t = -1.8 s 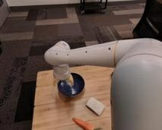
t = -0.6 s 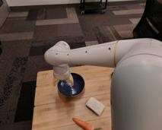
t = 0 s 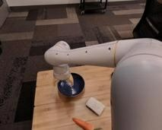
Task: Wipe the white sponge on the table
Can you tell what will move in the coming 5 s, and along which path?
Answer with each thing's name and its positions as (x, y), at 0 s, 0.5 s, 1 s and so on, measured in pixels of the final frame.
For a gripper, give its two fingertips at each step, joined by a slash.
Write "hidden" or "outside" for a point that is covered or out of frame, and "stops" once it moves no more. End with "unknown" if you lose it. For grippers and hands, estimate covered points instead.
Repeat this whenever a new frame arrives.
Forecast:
robot's right gripper: (57, 85)/(73, 83) (57, 85)/(73, 83) (57, 85)/(73, 83) (57, 85)/(73, 83) (57, 85)/(73, 83) (57, 85)/(73, 83) (57, 85)/(73, 83) (57, 85)/(73, 83) (57, 85)/(73, 83) (62, 88)/(78, 86) (71, 98)/(88, 93)

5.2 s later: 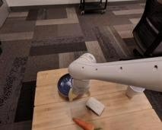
robot's right gripper: (73, 100)/(88, 93) (76, 100)/(89, 90) (77, 100)/(90, 90) (83, 101)/(95, 91) (84, 102)/(95, 91) (84, 102)/(95, 91) (84, 103)/(96, 92) (87, 104)/(98, 92) (92, 106)/(101, 94) (95, 104)/(97, 101) (95, 104)/(95, 103)

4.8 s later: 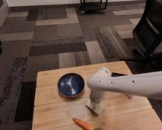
white sponge: (95, 106) (94, 106) (98, 107) (95, 106) (92, 106) (98, 103) (104, 100) (100, 98) (96, 95) (96, 89) (95, 93)
robot's right gripper: (95, 104)/(96, 103) (94, 105)/(95, 104) (99, 105)/(99, 104) (98, 110)/(98, 109) (91, 102)/(92, 101) (98, 96)/(99, 96) (105, 98)/(106, 97) (102, 99)/(102, 98) (96, 93)/(96, 92) (100, 84)/(100, 83) (104, 92)/(105, 91)

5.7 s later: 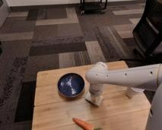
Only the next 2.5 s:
white sponge: (94, 99) (92, 101) (99, 102) (102, 103) (101, 102) (99, 98)
robot's right gripper: (93, 99)/(94, 98) (92, 101)/(92, 100) (108, 103)/(109, 102) (111, 109)/(111, 108) (99, 107)/(99, 106) (101, 98)/(102, 98)

